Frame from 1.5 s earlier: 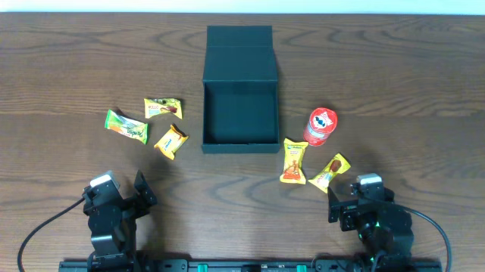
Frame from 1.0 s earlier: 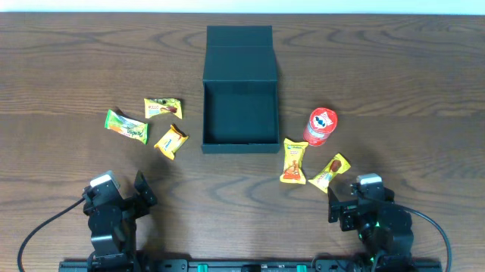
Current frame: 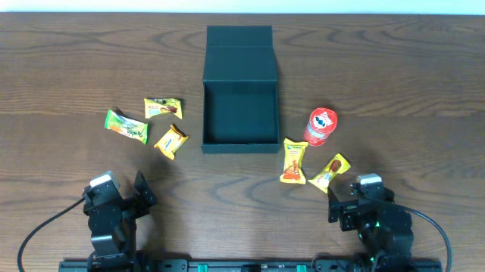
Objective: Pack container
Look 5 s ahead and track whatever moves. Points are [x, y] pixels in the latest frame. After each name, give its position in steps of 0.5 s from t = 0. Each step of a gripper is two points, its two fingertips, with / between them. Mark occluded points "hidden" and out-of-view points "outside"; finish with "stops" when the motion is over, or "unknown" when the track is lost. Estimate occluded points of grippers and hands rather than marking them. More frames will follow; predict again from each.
red chips can: [320, 126] [320, 126] [320, 126] [320, 126] [320, 126] [320, 126] [317, 126] [313, 125] [311, 125] [289, 74] [233, 82]
robot's right gripper: [330, 189]/[368, 182] [326, 178]/[363, 173] [336, 157]/[356, 164] [320, 134]/[349, 138] [308, 106]/[342, 116] [305, 122]/[338, 132] [298, 122]/[330, 129] [303, 123]/[326, 127] [300, 122]/[321, 126] [286, 70]/[304, 74] [235, 85]/[248, 85]

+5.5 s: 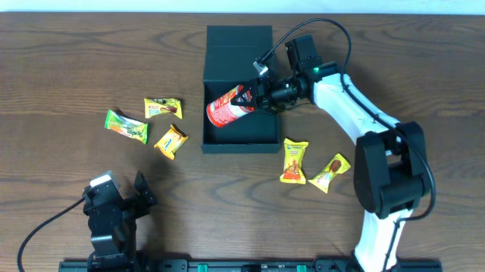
red chips can: [230, 106] [220, 110] [217, 110] [217, 110] [219, 110] [221, 109] [224, 108] [226, 106] [242, 107] [237, 118] [233, 124]
robot's right gripper: [232, 101]/[243, 107] [230, 99]/[247, 111] [226, 101]/[238, 107] [203, 93]/[226, 85] [191, 106]/[223, 87] [204, 115]/[234, 94] [211, 113]/[236, 97] [214, 109]/[234, 100] [240, 100]/[257, 101] [235, 109]/[252, 112] [230, 118]/[246, 121]

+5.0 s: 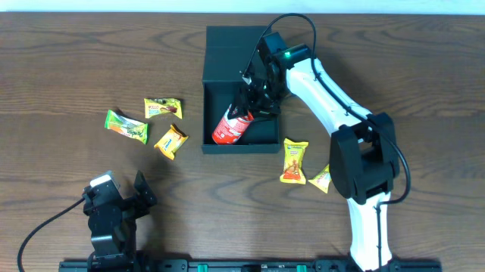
red chips can: [233, 124] [236, 122] [236, 117] [239, 120] [234, 115] [234, 117] [233, 113] [235, 116] [238, 119] [242, 123] [245, 127]
robot's right gripper: [230, 118]/[246, 121] [224, 123]/[254, 127] [227, 121]/[260, 122] [244, 111]/[244, 111] [250, 106]/[250, 106] [242, 127]/[242, 127] [235, 135]/[235, 135] [224, 101]/[224, 101] [225, 96]/[225, 96] [247, 95]/[247, 95] [252, 107]/[252, 107]

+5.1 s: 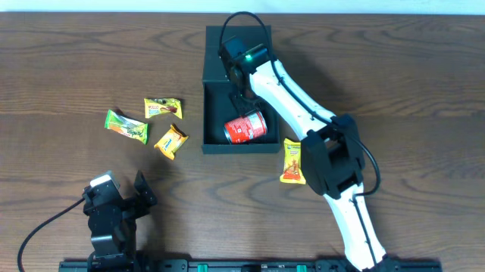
red chips can: [246, 128] [248, 133] [248, 132] [248, 130] [249, 131] [251, 131] stops
robot's right gripper: [253, 110]/[253, 110] [256, 123]/[256, 123] [253, 120]/[253, 120] [222, 107]/[222, 107] [217, 123]/[217, 123] [226, 137]/[226, 137] [224, 140]/[224, 140] [230, 98]/[230, 98] [244, 111]/[244, 111] [250, 121]/[250, 121] [254, 122]/[254, 122]

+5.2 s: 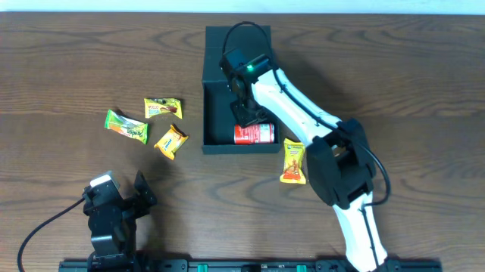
small orange-yellow snack packet: [171, 141] [171, 141] [171, 141] [171, 141] [171, 141] [171, 141] [171, 141] [171, 141] [171, 141] [189, 112] [206, 94]
robot's left gripper: [105, 187]/[140, 173] [105, 187]/[140, 173] [105, 187]/[140, 173] [137, 168]/[154, 154] [132, 151]/[155, 129] [147, 131]/[174, 108] [160, 148]/[181, 123] [161, 154]/[183, 129] [165, 149]/[178, 135] [165, 134]/[176, 123] [210, 87]/[226, 88]
robot's right gripper: [253, 118]/[253, 118] [305, 63]/[307, 62] [284, 100]/[334, 70] [286, 73]/[340, 34] [326, 16]/outside [343, 9]/outside [378, 6]/outside [377, 6]/outside [377, 6]/outside [380, 2]/outside [393, 0]/outside

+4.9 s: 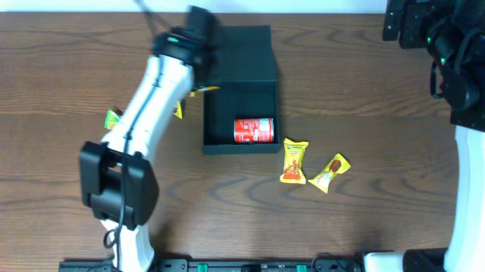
small orange-yellow snack packet: [204, 89] [216, 115] [221, 131] [220, 136] [220, 138] [220, 136] stops
robot's left gripper: [199, 82]/[215, 80] [208, 108]/[223, 109] [213, 124]/[229, 125] [212, 129]/[227, 129] [213, 133]/[228, 134] [211, 133]/[232, 135] [212, 134]/[232, 136] [203, 92]/[225, 94] [152, 87]/[172, 84] [130, 99]/[150, 93] [136, 133]/[158, 124]
robot's right gripper: outside [392, 4]/outside [389, 5]/outside [389, 5]/outside [389, 5]/outside [388, 5]/outside [387, 5]/outside [387, 4]/outside [369, 59]/[409, 61] [364, 103]/[406, 105] [332, 158]/[355, 166]

